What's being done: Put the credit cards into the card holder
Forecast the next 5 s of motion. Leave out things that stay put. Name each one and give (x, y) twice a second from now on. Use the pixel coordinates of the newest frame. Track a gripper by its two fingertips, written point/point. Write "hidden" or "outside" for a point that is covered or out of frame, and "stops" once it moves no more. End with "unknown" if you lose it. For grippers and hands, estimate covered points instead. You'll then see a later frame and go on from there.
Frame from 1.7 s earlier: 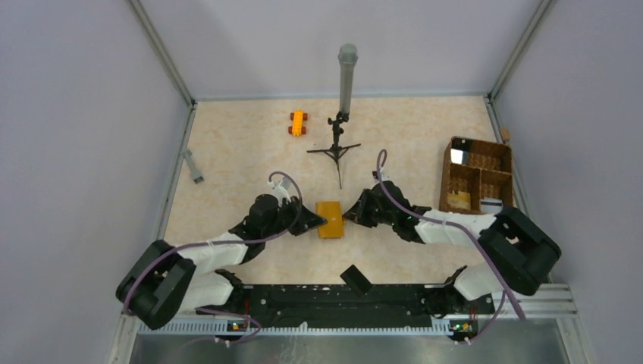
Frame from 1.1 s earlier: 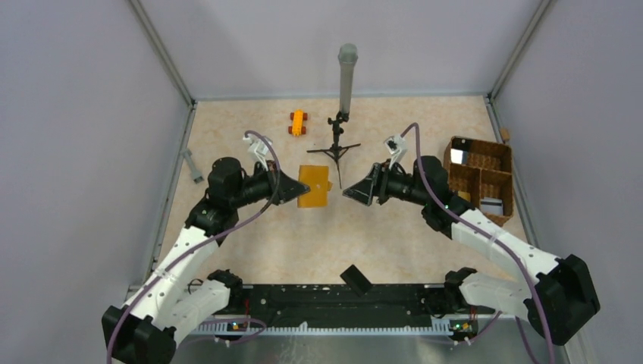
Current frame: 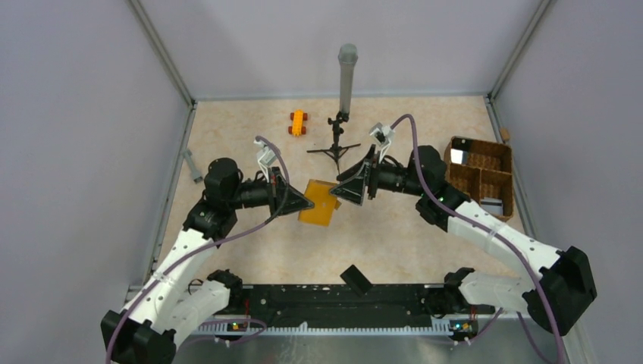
yellow leather card holder: (318, 202) (318, 204) (318, 205) (317, 206) (317, 208) (310, 202) (298, 192) (286, 186) stops
robot's left gripper: (313, 202)/(313, 202) (313, 202)/(315, 207) (316, 206)/(317, 206) (316, 206)/(317, 206) (316, 206)/(316, 206) (315, 208)/(315, 208) (301, 194)/(302, 194) (284, 185)/(285, 185) stops
robot's right gripper: (330, 190)/(336, 178) (326, 194)/(326, 194) (325, 197)/(326, 190) (335, 205)/(336, 202) (337, 210)/(337, 210) (342, 218)/(342, 218) (337, 197)/(342, 187) (314, 189)/(323, 190) (296, 180)/(304, 181) (298, 181)/(300, 182) (302, 181)/(302, 181)

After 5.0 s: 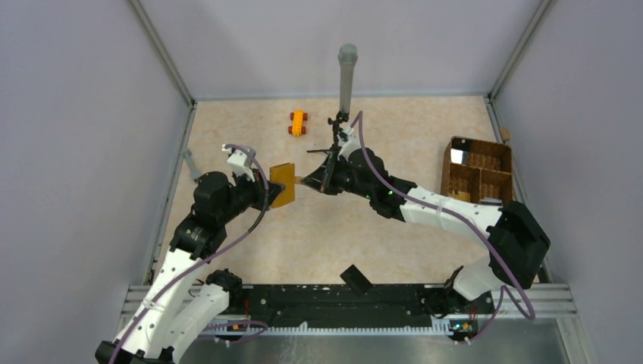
robot's right gripper: (303, 181)/(303, 181) (297, 185)/(297, 185) (293, 186)/(293, 186) (293, 187)/(293, 187) (291, 189)/(291, 189) (288, 188)/(288, 188) (287, 188)/(287, 188) (288, 188)/(288, 188) (287, 187)/(287, 187) (285, 188)/(285, 188) (296, 186)/(305, 184)

